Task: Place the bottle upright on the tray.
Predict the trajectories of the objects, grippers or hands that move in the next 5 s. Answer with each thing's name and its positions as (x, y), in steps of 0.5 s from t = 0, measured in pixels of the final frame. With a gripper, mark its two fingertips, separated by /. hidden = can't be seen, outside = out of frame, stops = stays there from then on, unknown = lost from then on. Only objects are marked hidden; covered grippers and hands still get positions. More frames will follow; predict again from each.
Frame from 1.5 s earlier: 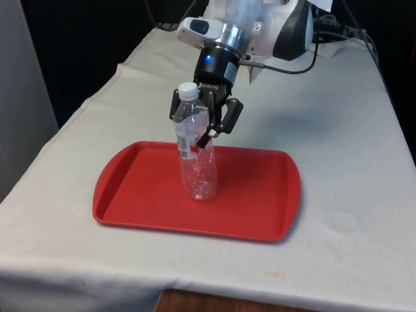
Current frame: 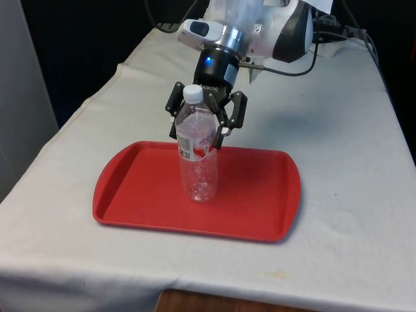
black two-finger gripper: (174, 137)/(217, 148) (175, 137)/(219, 147) (181, 132)/(225, 142) (187, 125)/(231, 135) (190, 117)/(235, 127) (188, 104)/(235, 114) (188, 92)/(235, 101) (190, 88)/(239, 95) (193, 85)/(243, 91) (197, 82)/(249, 86) (201, 77)/(253, 80)

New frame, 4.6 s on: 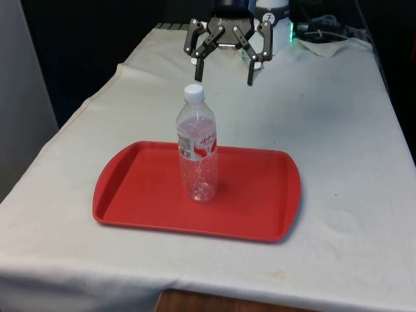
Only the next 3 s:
black two-finger gripper: (198, 81)/(250, 85) (202, 76)/(254, 79) (204, 75)/(257, 77) (197, 75)/(249, 78) (189, 74)/(241, 78) (181, 73)/(233, 79) (173, 64)/(226, 69)

